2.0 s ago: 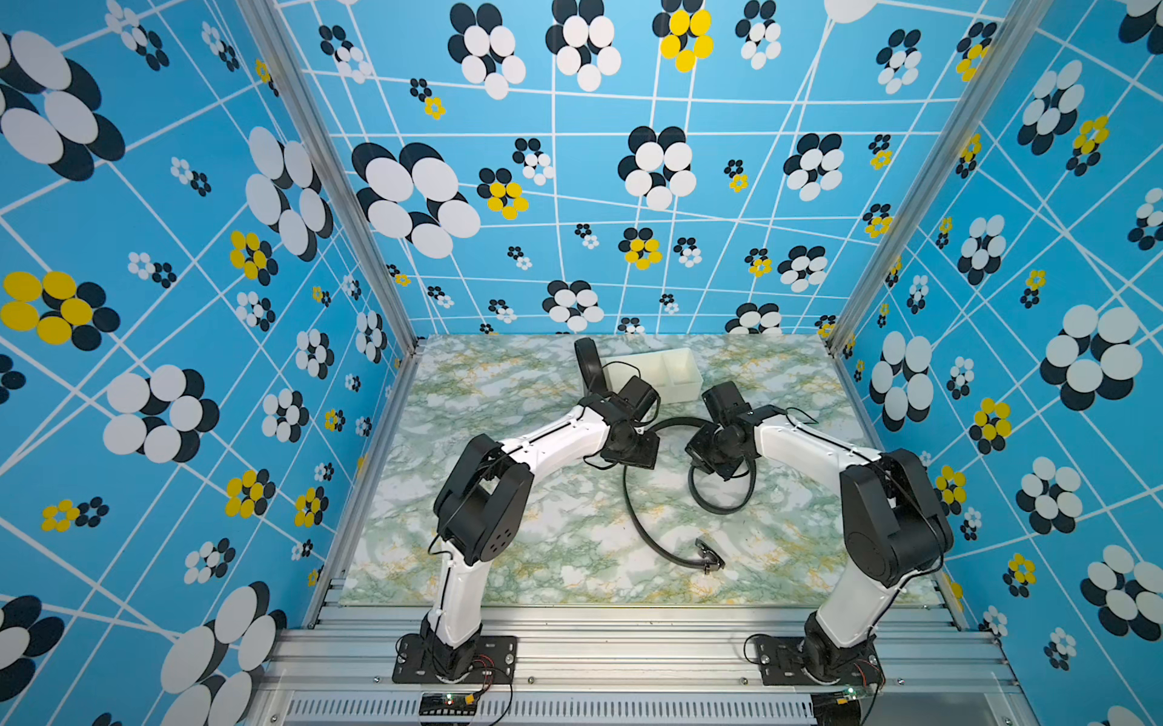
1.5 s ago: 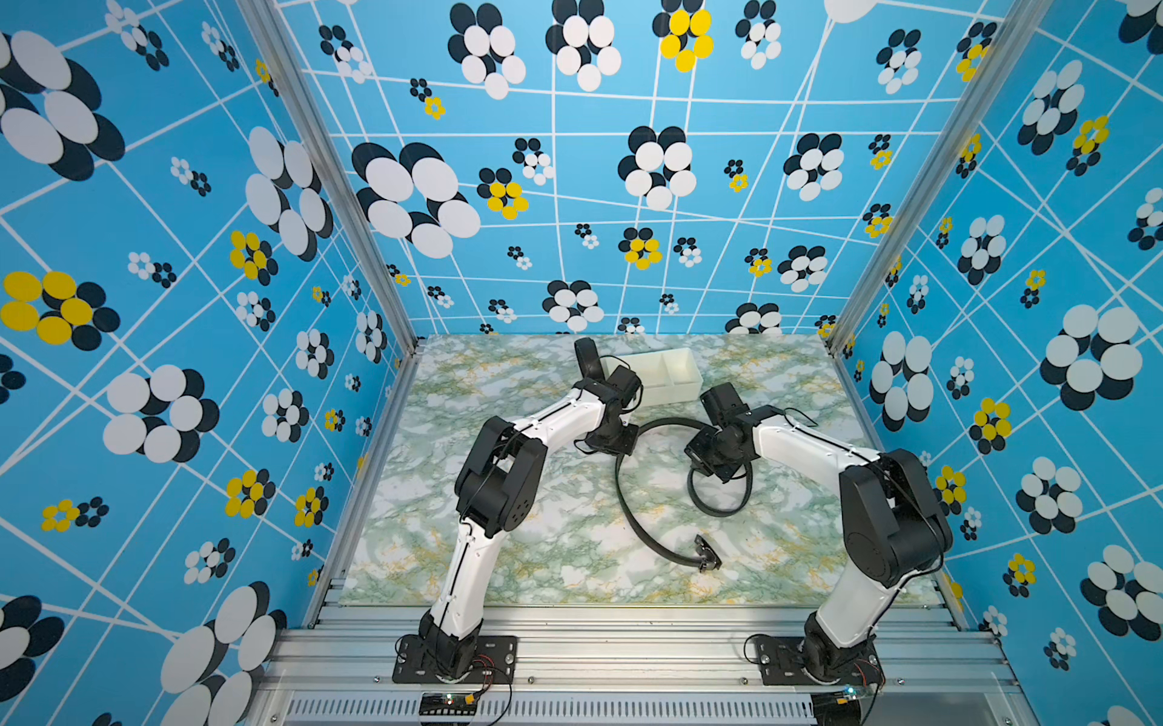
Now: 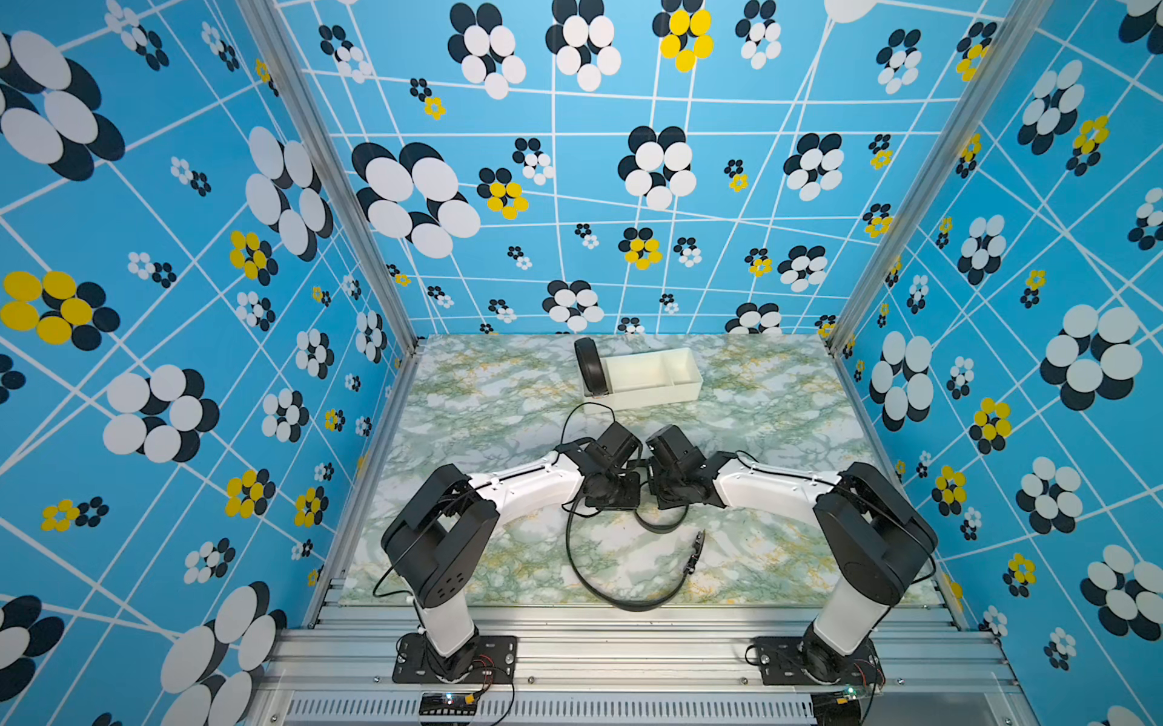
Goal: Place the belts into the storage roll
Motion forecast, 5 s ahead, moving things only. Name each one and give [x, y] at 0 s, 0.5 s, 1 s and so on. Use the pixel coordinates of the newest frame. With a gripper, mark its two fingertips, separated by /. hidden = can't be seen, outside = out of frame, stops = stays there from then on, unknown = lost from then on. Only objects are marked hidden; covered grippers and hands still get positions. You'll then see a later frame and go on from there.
black belt with buckle: [634, 535] [634, 535] [634, 535] [632, 538] [634, 536] [639, 522] [642, 514] [643, 518] [650, 509] [647, 505] [654, 512]
robot's left gripper: [623, 502]/[639, 502] [638, 496]/[639, 496] [627, 492]/[629, 492] [598, 494]/[599, 495] [583, 495]/[584, 496] [604, 516]/[604, 517] [615, 522]/[616, 523] [615, 521]/[616, 523] [591, 509]/[592, 510] [593, 515]/[594, 516] [629, 525]/[629, 527]
robot's right gripper: [650, 480]/[650, 481] [650, 478]/[651, 480] [668, 455]/[681, 482] [682, 550]/[710, 575] [683, 579]/[686, 581] [697, 490]/[703, 491] [665, 456]/[683, 464] [677, 516]/[689, 521] [718, 511]/[718, 511] [705, 469]/[706, 469] [652, 462]/[664, 466]

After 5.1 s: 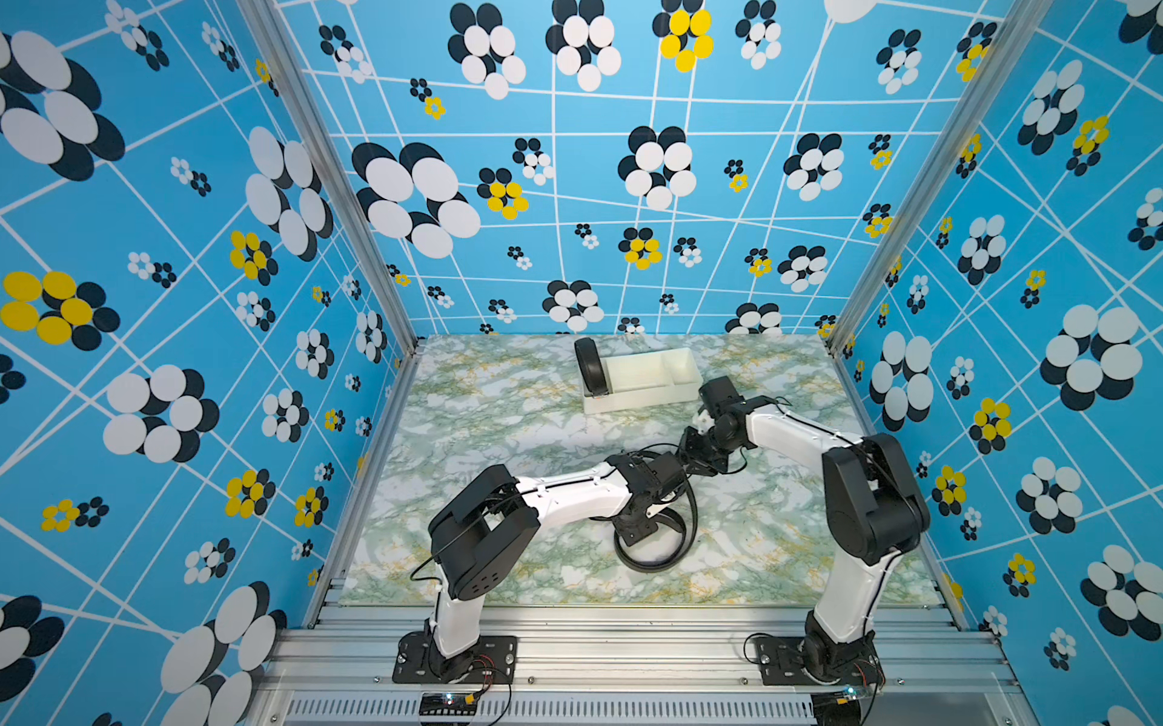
robot's left gripper: [629, 525]/[630, 527] [629, 525]/[630, 527] [629, 525]/[630, 527] [629, 526]/[635, 536] [633, 500]/[649, 519] [640, 459]/[661, 475] [660, 458]/[676, 479] [654, 462]/[658, 467] [601, 478]/[605, 482] [583, 485]/[588, 489] [558, 482]/[563, 484]
robot's right gripper: [671, 463]/[685, 470] [696, 532]/[719, 546] [674, 540]/[700, 558] [690, 546]/[701, 554] [693, 552]/[702, 556] [696, 552]/[707, 558] [695, 552]/[707, 558] [694, 549]/[707, 555] [709, 532]/[719, 539] [707, 505]/[720, 515] [714, 504]/[731, 516]

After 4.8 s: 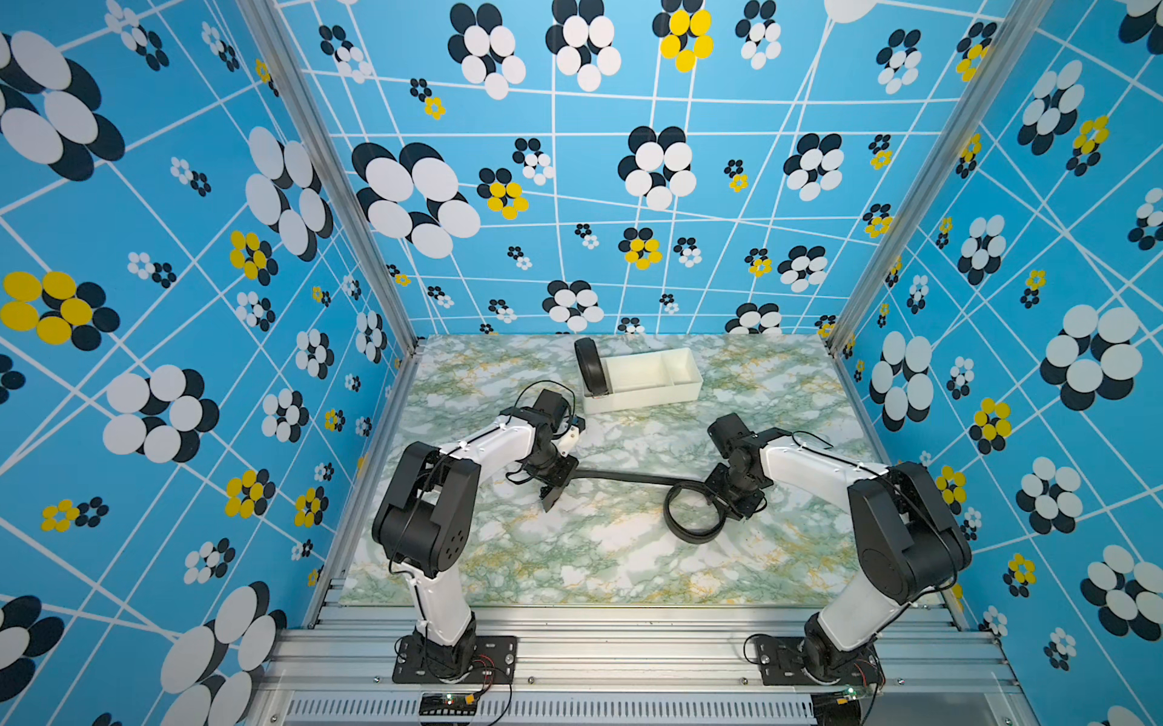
black belt with buckle: [647, 501] [642, 492] [650, 496] [655, 494] [660, 483] [671, 479] [656, 487] [642, 494] [630, 508] [622, 520] [622, 519]
robot's left gripper: [561, 481]/[566, 483] [528, 486]/[534, 488] [558, 515]/[564, 519] [582, 539]/[587, 544] [637, 546]/[642, 551] [682, 534]/[704, 546] [670, 524]/[710, 547] [577, 485]/[623, 490] [527, 522]/[572, 513] [536, 523]/[579, 516] [560, 499]/[568, 499]
robot's right gripper: [713, 504]/[728, 514] [742, 511]/[749, 515] [744, 514]/[745, 516] [732, 496]/[733, 499] [678, 460]/[679, 463] [679, 470]/[680, 472] [679, 475]/[681, 477] [653, 480]/[655, 482] [620, 507]/[622, 508] stops

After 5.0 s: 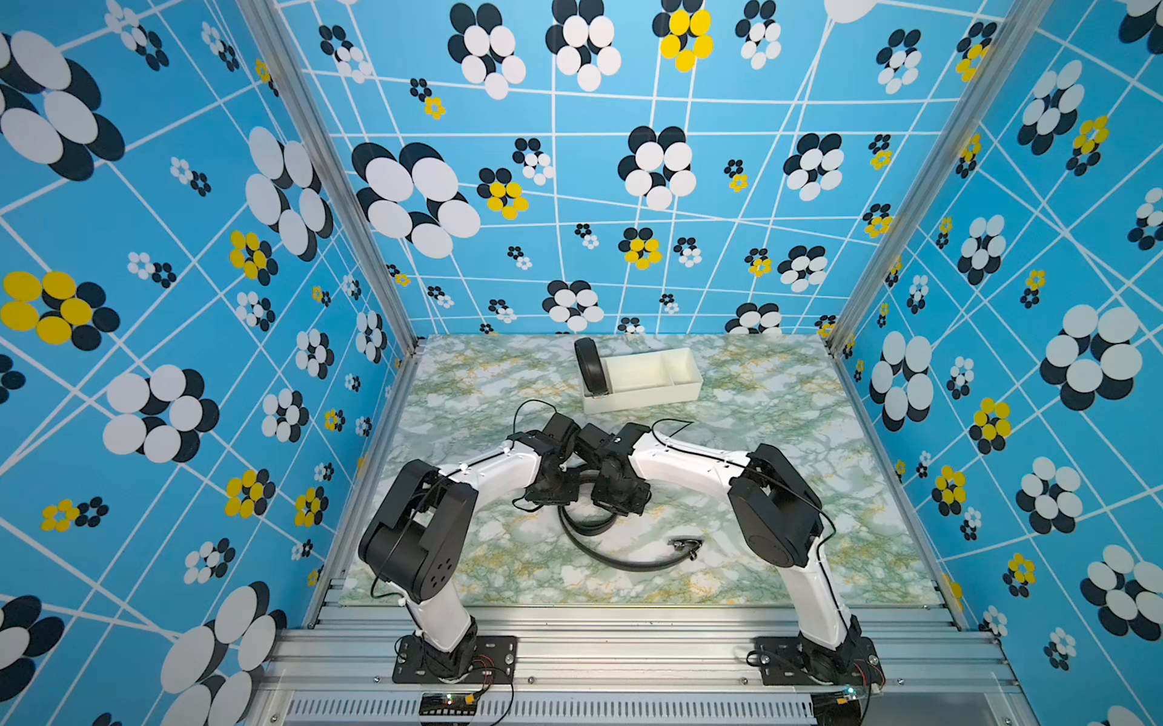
robot's left gripper: [560, 499]/[568, 499] [562, 499]/[566, 499] [561, 498]/[566, 499] [561, 498]/[565, 499] [561, 498]/[565, 499] [560, 498]/[564, 498] [559, 496]/[563, 496] [552, 488]/[560, 490] [550, 484]/[553, 485] [585, 498]/[588, 501] [607, 503]/[610, 506]
robot's right gripper: [615, 511]/[618, 512] [601, 506]/[620, 511] [631, 517]/[656, 535] [643, 548]/[666, 571] [651, 548]/[674, 573] [660, 567]/[672, 580] [674, 556]/[675, 557] [700, 568]/[701, 569] [716, 562]/[718, 562] [707, 515]/[708, 515] [652, 474]/[668, 483]

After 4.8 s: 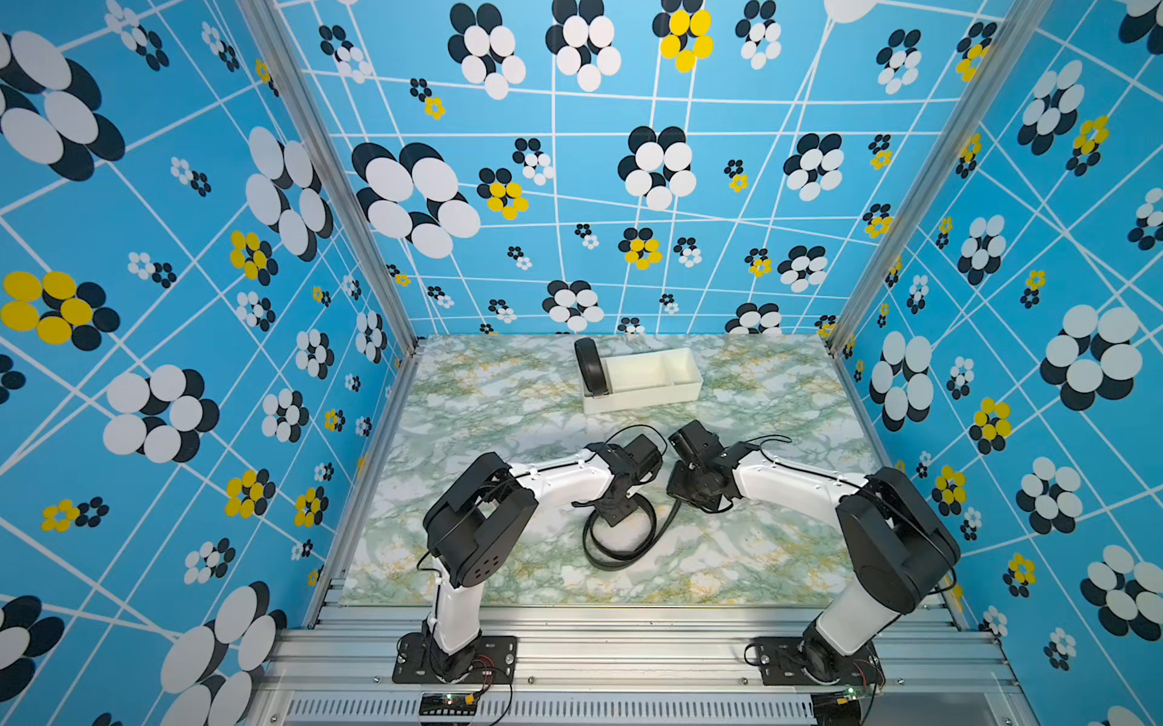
black belt with buckle: [636, 519] [639, 516] [642, 512] [644, 510] [647, 510] [649, 506] [652, 506] [656, 505] stops
robot's left gripper: [608, 505]/[611, 508] [606, 499]/[609, 502] [619, 495]/[622, 498] [625, 493]/[628, 496] [633, 494]/[636, 497] [630, 491]/[640, 497] [618, 451]/[635, 458] [637, 468]/[654, 477] [639, 464]/[659, 473] [637, 463]/[641, 465] [607, 466]/[611, 468]
robot's right gripper: [678, 493]/[681, 494] [641, 466]/[655, 483] [661, 467]/[678, 487] [662, 502]/[684, 517] [674, 502]/[683, 505] [680, 505]/[685, 506] [688, 506]/[693, 507] [688, 506]/[693, 506] [688, 506]/[693, 506] [686, 503]/[693, 503] [693, 506]/[702, 507]

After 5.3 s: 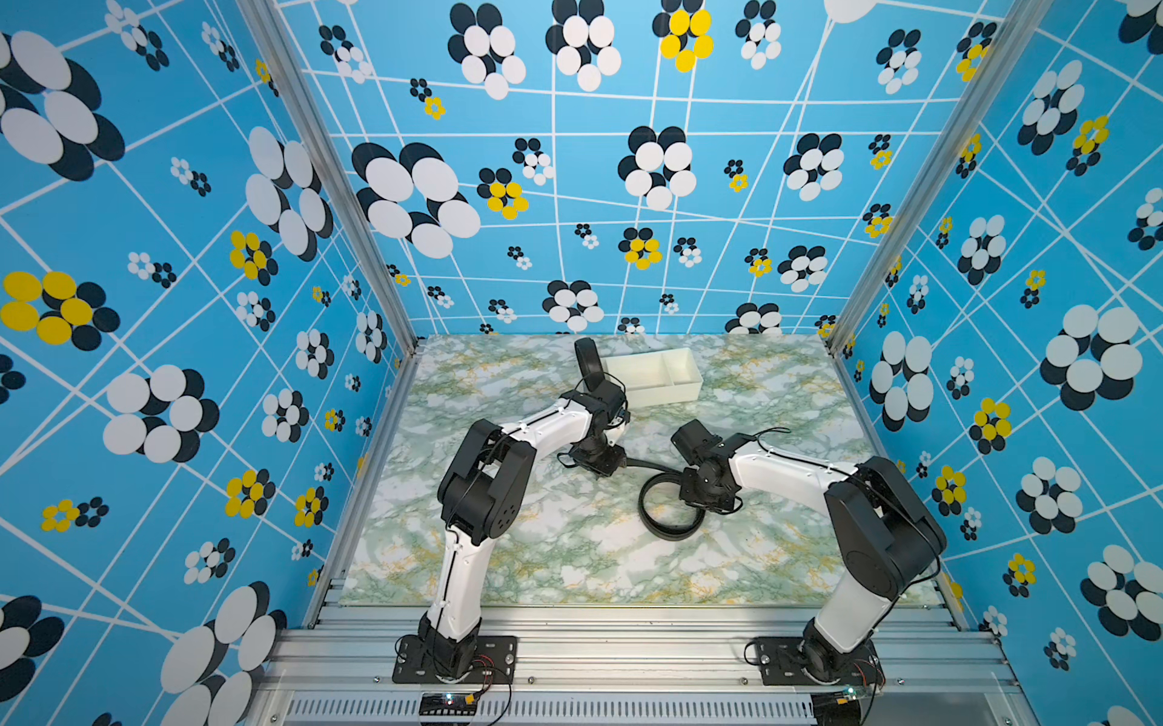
robot's left gripper: [602, 472]/[607, 474] [576, 470]/[581, 472] [587, 496]/[592, 498] [620, 517]/[626, 519] [650, 523]/[667, 526] [632, 516]/[655, 519] [616, 471]/[638, 470] [624, 466]/[645, 466] [634, 493]/[652, 493] stops

